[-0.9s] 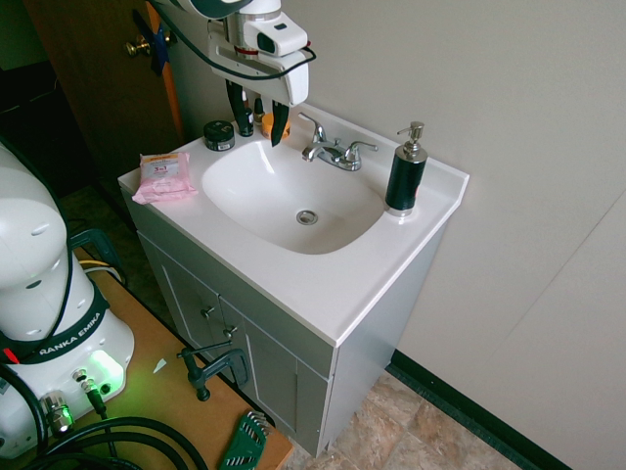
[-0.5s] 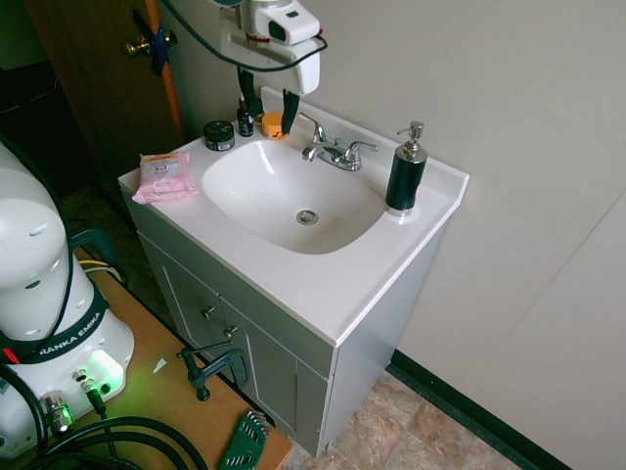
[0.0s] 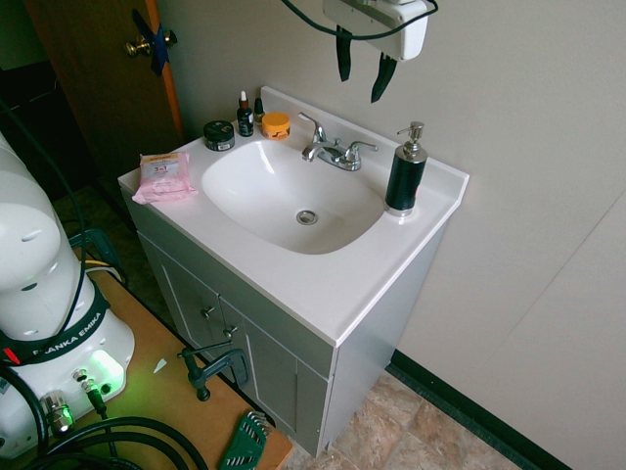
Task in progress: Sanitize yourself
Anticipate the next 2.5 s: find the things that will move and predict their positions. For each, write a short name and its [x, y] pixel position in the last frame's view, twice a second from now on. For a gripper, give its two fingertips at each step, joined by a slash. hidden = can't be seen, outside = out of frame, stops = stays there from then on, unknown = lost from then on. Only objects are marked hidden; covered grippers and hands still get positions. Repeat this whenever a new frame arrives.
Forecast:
gripper: [374, 98]/[346, 78] [404, 104]/[382, 86] [415, 109]/[407, 102] [418, 119]/[418, 119] [417, 124]/[417, 124] [413, 114]/[413, 114]

